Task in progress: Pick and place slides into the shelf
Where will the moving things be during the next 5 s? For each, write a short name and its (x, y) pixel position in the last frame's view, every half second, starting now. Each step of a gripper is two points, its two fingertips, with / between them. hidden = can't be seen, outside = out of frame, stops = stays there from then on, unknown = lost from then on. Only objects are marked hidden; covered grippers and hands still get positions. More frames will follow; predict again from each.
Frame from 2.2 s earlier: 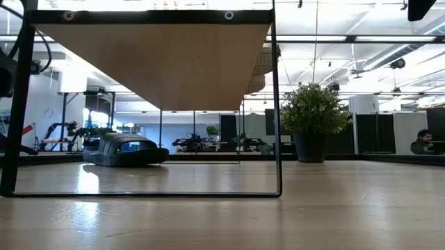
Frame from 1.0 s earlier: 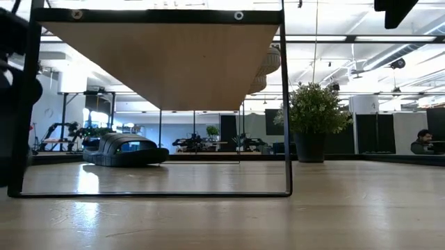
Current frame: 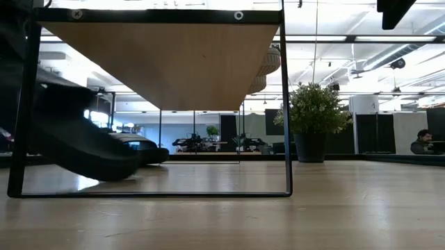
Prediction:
black slide sandal: (47, 129) (61, 143) (49, 149) (37, 155) (34, 156) (33, 156) (80, 157) (139, 158) (152, 158) stops
robot's left gripper: (26, 57)/(26, 57) (4, 84)/(11, 79) outside outside outside outside outside (23, 166)/(23, 166) (2, 134)/(2, 134) (75, 50)/(75, 50) (46, 92)/(46, 92)
robot's right gripper: (384, 14)/(387, 29) (386, 14)/(388, 29) (384, 13)/(389, 29) (384, 14)/(388, 29) (384, 18)/(389, 32) (384, 18)/(389, 32) (383, 18)/(390, 32) (372, 21)/(381, 34) (371, 21)/(382, 34) (372, 21)/(381, 34) (366, 14)/(383, 32)

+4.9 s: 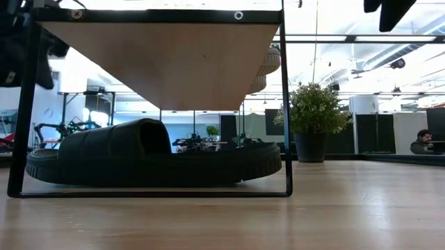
black slide sandal: (154, 158) (154, 158) (154, 158) (154, 158) (154, 158) (164, 158) (179, 158) (186, 158) stops
robot's left gripper: (51, 87)/(51, 87) (42, 102)/(42, 102) (37, 110)/(37, 110) (29, 131)/(29, 131) (8, 139)/(8, 139) (45, 164)/(45, 164) (75, 163)/(75, 163) (77, 152)/(77, 152) (73, 153)/(73, 153) (72, 153)/(72, 153) (70, 156)/(70, 156)
robot's right gripper: (371, 15)/(384, 31) (385, 31)/(417, 50) (383, 92)/(385, 93) (327, 120)/(327, 120) (271, 143)/(271, 143) (257, 140)/(257, 140) (267, 136)/(267, 136) (284, 139)/(284, 139) (281, 112)/(281, 112) (328, 117)/(328, 117) (322, 148)/(322, 148)

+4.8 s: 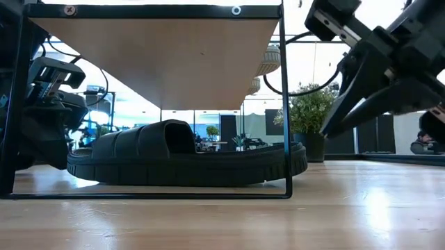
black slide sandal: (186, 158) (186, 158) (175, 157) (177, 157) (179, 156) (179, 156) (181, 156) (188, 156) (189, 156) (181, 155) (173, 155)
wooden shelf with black metal frame: (184, 75) (184, 75) (181, 75) (175, 75) (170, 75) stops
robot's left gripper: (70, 156)/(70, 156) (70, 156)/(70, 156) (68, 158)/(68, 158) (75, 160)/(75, 160) (77, 148)/(77, 148) (56, 148)/(56, 148) (78, 148)/(78, 148) (94, 151)/(94, 151) (82, 137)/(82, 137) (91, 75)/(91, 75) (87, 78)/(87, 78)
robot's right gripper: (326, 133)/(326, 133) (310, 160)/(310, 160) (268, 163)/(268, 163) (250, 142)/(250, 142) (304, 141)/(304, 141) (335, 144)/(335, 144) (323, 145)/(323, 145) (314, 140)/(314, 140) (306, 140)/(306, 140) (290, 154)/(290, 154) (281, 158)/(281, 158)

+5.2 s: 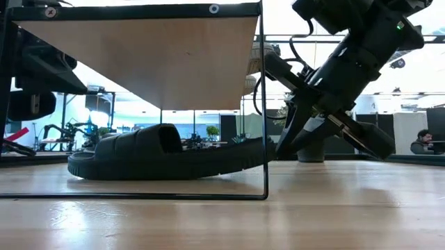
black slide sandal: (125, 151) (125, 151) (125, 151) (125, 151) (125, 151) (125, 151) (125, 151) (125, 151) (125, 151) (120, 148) (96, 138)
robot's left gripper: (86, 82)/(86, 82) outside (112, 52)/(112, 52) (119, 59)/(119, 59) (115, 74)/(115, 74) (112, 101)/(112, 101) (98, 126)/(101, 123) (107, 131)/(116, 119) (115, 138)/(124, 124) (117, 142)/(120, 136) (102, 120)/(102, 119)
robot's right gripper: (278, 155)/(278, 155) (288, 119)/(288, 119) (309, 95)/(309, 95) (318, 86)/(318, 86) (319, 88)/(319, 88) (321, 88)/(321, 88) (325, 92)/(325, 92) (326, 93)/(326, 93) (326, 93)/(326, 93) (329, 95)/(329, 95) (330, 96)/(330, 96)

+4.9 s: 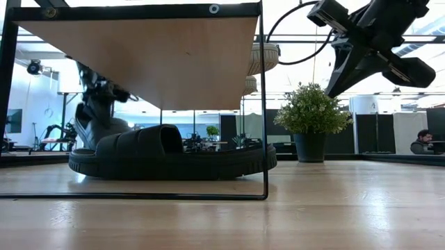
black slide sandal: (104, 139) (65, 134) (65, 144) (64, 146) (63, 147) (63, 147) (63, 147) (71, 149) (74, 151) stops
robot's left gripper: (106, 126)/(106, 125) (61, 114)/(61, 114) (62, 131)/(61, 128) (66, 123)/(66, 122) (52, 117)/(53, 119) (30, 118)/(30, 118) (33, 138)/(33, 138) (56, 150)/(56, 150) (102, 137)/(102, 137) (100, 102)/(100, 102) (91, 85)/(91, 85)

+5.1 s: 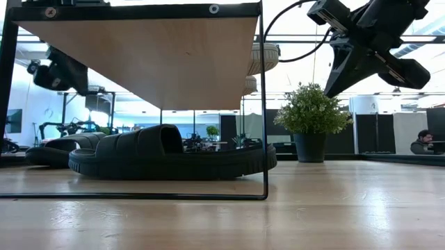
black slide sandal: (74, 151) (74, 151) (73, 150) (72, 150) (73, 149) (82, 150) (90, 151) stops
robot's left gripper: (86, 90)/(86, 89) (80, 107)/(81, 107) (82, 116)/(82, 116) (62, 137)/(62, 137) (43, 161)/(43, 161) (62, 148)/(62, 148) (106, 86)/(106, 86) (113, 64)/(113, 64) (106, 50)/(106, 50) (104, 96)/(104, 95) (96, 124)/(96, 124)
robot's right gripper: (327, 95)/(327, 95) (328, 98)/(328, 98) (329, 102)/(329, 102) (330, 103)/(330, 103) (335, 106)/(335, 106) (337, 106)/(337, 106) (337, 106)/(337, 106) (333, 97)/(333, 97) (334, 79)/(334, 79) (328, 79)/(328, 79) (325, 79)/(325, 79)

